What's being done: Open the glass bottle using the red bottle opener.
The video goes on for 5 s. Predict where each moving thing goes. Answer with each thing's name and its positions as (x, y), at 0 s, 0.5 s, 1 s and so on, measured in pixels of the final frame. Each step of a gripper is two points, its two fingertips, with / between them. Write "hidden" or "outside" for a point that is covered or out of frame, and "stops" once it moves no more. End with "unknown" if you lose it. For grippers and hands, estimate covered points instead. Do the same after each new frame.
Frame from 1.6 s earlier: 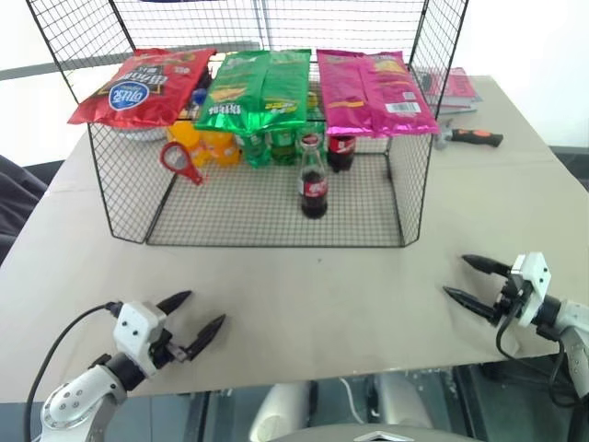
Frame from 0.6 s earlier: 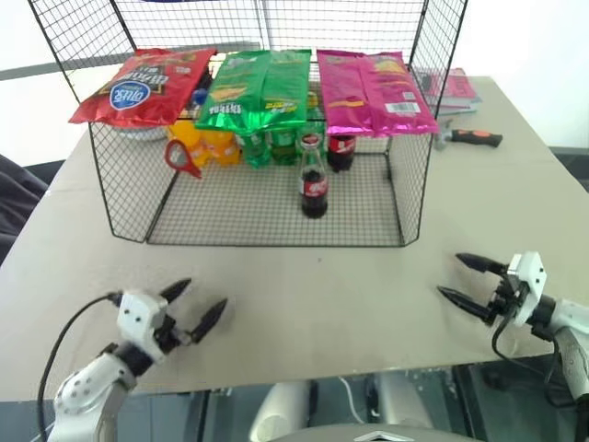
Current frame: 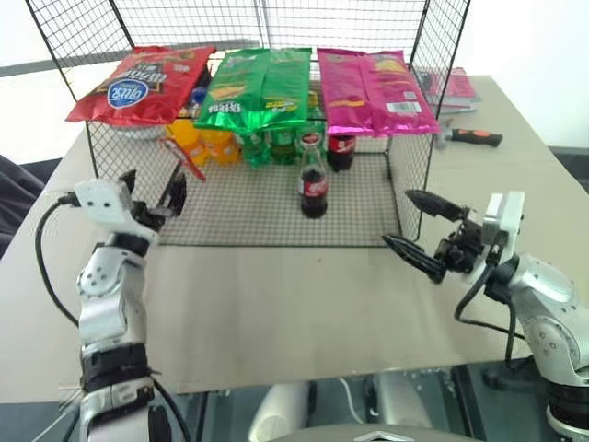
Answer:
red bottle opener: (184, 158) (178, 159) (172, 159) (185, 162) (235, 177) (312, 200) (326, 215) (346, 213) (391, 196) (400, 151) (391, 154)
left gripper: (134, 169)/(183, 172) (152, 163)/(181, 165) (170, 156)/(180, 157) (190, 158)/(196, 158) (242, 172)/(247, 172) (318, 197)/(324, 200) (332, 212)/(338, 216) (317, 207)/(330, 215) (272, 178)/(301, 196) (270, 151)/(311, 172) (296, 152)/(328, 175)
right gripper: (382, 237)/(405, 192) (374, 234)/(399, 189) (365, 231)/(392, 186) (363, 232)/(390, 190) (354, 241)/(375, 202) (319, 261)/(330, 232) (310, 262)/(317, 244) (335, 248)/(338, 241) (377, 222)/(381, 215) (381, 171)/(386, 165) (374, 171)/(381, 165)

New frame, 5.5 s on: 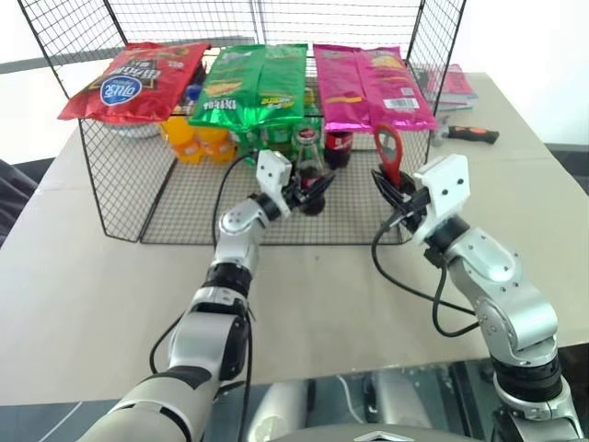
red bottle opener: (389, 156) (396, 149) (385, 147) (377, 144) (373, 147) (360, 156) (331, 175) (302, 202) (296, 200) (288, 200) (280, 200)
glass cola bottle: (310, 176) (283, 215) (277, 240) stops
red bottle cap: (306, 134) (274, 170) (266, 200) (263, 207) (265, 206) (269, 206) (267, 210) (270, 206) (269, 205) stops
left gripper: (305, 157)/(335, 172) (274, 197)/(311, 218) (269, 216)/(309, 240) (270, 205)/(309, 237) (280, 197)/(309, 228) (283, 199)/(306, 223) (283, 201)/(302, 223) (283, 199)/(304, 221) (280, 199)/(303, 219) (278, 198)/(301, 217) (275, 198)/(300, 215)
right gripper: (372, 171)/(379, 165) (376, 165)/(385, 158) (366, 164)/(374, 158) (358, 162)/(367, 156) (355, 165)/(363, 158) (345, 172)/(353, 165) (325, 187)/(331, 179) (309, 190)/(312, 185) (303, 188)/(306, 183) (295, 186)/(298, 181) (288, 185)/(291, 180)

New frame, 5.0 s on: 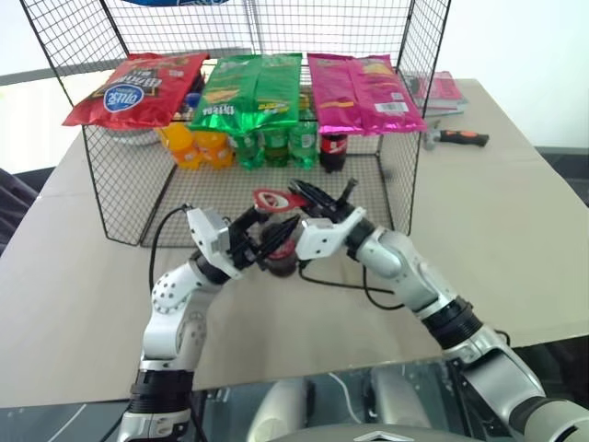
red bottle opener: (280, 200) (280, 200) (281, 198) (285, 197) (289, 196) (290, 185) (304, 148) (338, 164) (337, 207) (341, 208) (363, 231)
red bottle cap: (267, 202) (268, 202) (270, 201) (274, 199) (279, 198) (281, 198) hidden (267, 335) hidden hidden hidden
left gripper: (275, 198)/(300, 215) (276, 198)/(300, 215) (276, 196)/(301, 214) (279, 195)/(304, 212) (283, 194)/(308, 210) (284, 193)/(311, 208) (285, 194)/(304, 213) (282, 197)/(299, 215) (280, 198)/(302, 219) (273, 206)/(313, 235) (255, 230)/(291, 258)
right gripper: (288, 185)/(291, 180) (287, 184)/(290, 179) (287, 179)/(290, 173) (290, 174)/(292, 169) (293, 169)/(295, 164) (293, 153)/(296, 148) (307, 129)/(313, 121) (331, 168)/(337, 162) (329, 216)/(336, 209) (333, 218)/(341, 212) (353, 250)/(365, 231)

